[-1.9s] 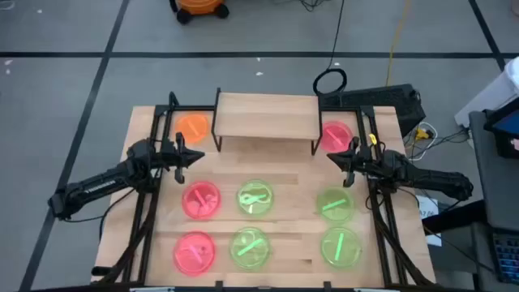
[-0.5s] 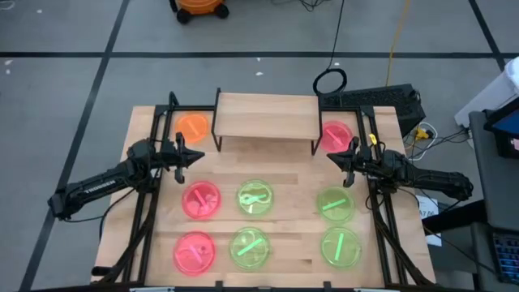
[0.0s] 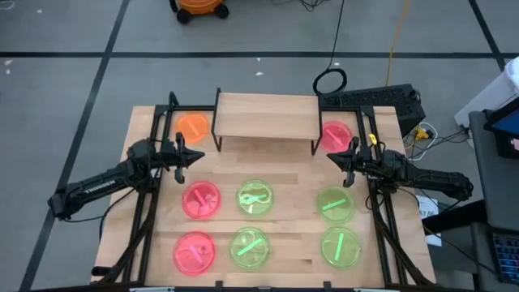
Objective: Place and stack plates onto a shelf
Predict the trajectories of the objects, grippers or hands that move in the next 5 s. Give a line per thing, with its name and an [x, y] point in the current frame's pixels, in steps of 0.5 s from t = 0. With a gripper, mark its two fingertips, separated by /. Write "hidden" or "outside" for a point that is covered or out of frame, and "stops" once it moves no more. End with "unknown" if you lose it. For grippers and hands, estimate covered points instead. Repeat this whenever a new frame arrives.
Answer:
robot's right gripper: [326, 157]/[326, 157] [326, 157]/[326, 157] [326, 157]/[326, 157] [326, 157]/[326, 157] [326, 157]/[326, 157] [331, 151]/[331, 151] [330, 144]/[330, 143] [325, 140]/[328, 135] [325, 153]/[328, 147] stops

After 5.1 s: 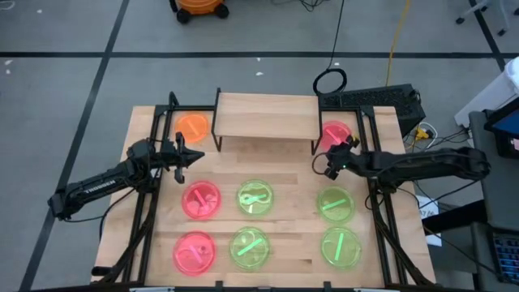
pink plastic plate: [335, 136] [334, 136] [333, 136] [336, 133] [339, 130] [342, 127] [336, 111] [319, 96] [278, 95] [252, 103] [249, 109]
robot's right gripper: [327, 154]/[332, 147] [329, 152]/[334, 145] [330, 151]/[335, 146] [333, 149]/[333, 148] [332, 144]/[332, 144] [335, 133]/[335, 133] [336, 117]/[336, 117] [311, 108]/[311, 108] [268, 108]/[268, 108] [248, 119]/[248, 119] [243, 126]/[243, 126]

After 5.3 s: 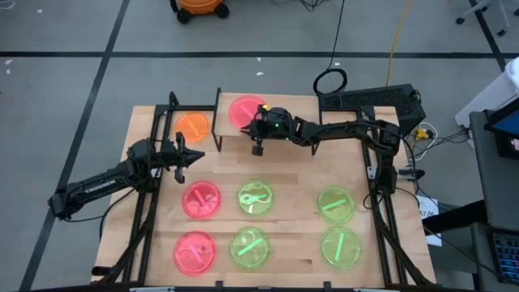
robot's left gripper: [205, 155]/[205, 155] [205, 155]/[205, 155] [205, 155]/[205, 155] [205, 155]/[205, 155] [205, 154]/[205, 155] [199, 141]/[199, 141] [202, 135]/[202, 135] [196, 133]/[200, 138] stops
robot's right gripper: [241, 131]/[241, 129] [247, 133]/[248, 127] [304, 135]/[306, 130] [328, 140]/[330, 136] stops

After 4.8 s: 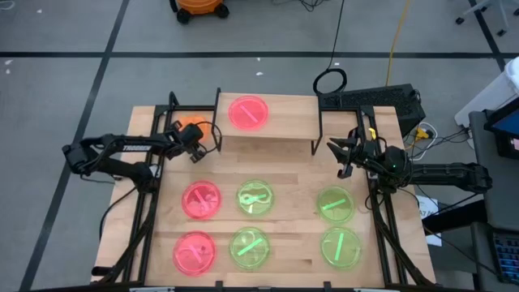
orange plastic plate: [192, 130] [193, 130] [193, 130] [191, 129] [188, 126] [187, 116] [197, 91] [230, 95] [244, 102] [247, 106] [251, 111]
robot's left gripper: [191, 136]/[195, 141] [195, 138]/[199, 144] [193, 141]/[196, 146] [193, 142]/[195, 145] [195, 142]/[195, 142] [196, 131]/[196, 131] [205, 110]/[205, 110] [233, 117]/[233, 117] [244, 121]/[244, 121] stops

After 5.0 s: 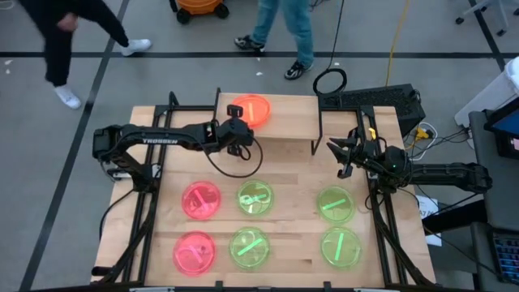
robot's left gripper: [247, 122]/[246, 124] [246, 121]/[246, 126] [241, 117]/[241, 122] [240, 117]/[241, 125] [227, 136]/[229, 145] [220, 162]/[220, 171] [219, 170]/[219, 178] [219, 166]/[220, 175] [217, 157]/[218, 166] [218, 161]/[218, 170] [218, 162]/[219, 171]
robot's right gripper: [327, 143]/[328, 139] [327, 143]/[328, 139] [327, 143]/[328, 139] [327, 143]/[328, 139] [327, 143]/[328, 139] [326, 143]/[327, 139] [326, 143]/[327, 139] [324, 142]/[325, 139] [312, 146]/[312, 142] [296, 162]/[296, 158] [286, 178]/[286, 174]

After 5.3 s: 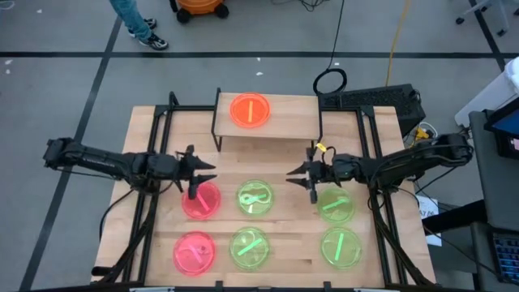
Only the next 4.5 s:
robot's left gripper: [216, 168]/[217, 176] [208, 182]/[209, 190] [200, 192]/[202, 200] [193, 209]/[193, 218] [190, 212]/[189, 221] [193, 205]/[191, 213] [195, 205]/[194, 212] [195, 208]/[195, 209] [195, 207]/[194, 210] [197, 209]/[196, 216]
robot's right gripper: [286, 179]/[285, 175] [298, 179]/[298, 174] [310, 172]/[310, 168] [310, 172]/[310, 167] [310, 172]/[310, 167] [310, 172]/[310, 167] [310, 172]/[310, 167] [310, 172]/[310, 167] [310, 172]/[310, 167] [306, 176]/[306, 171]

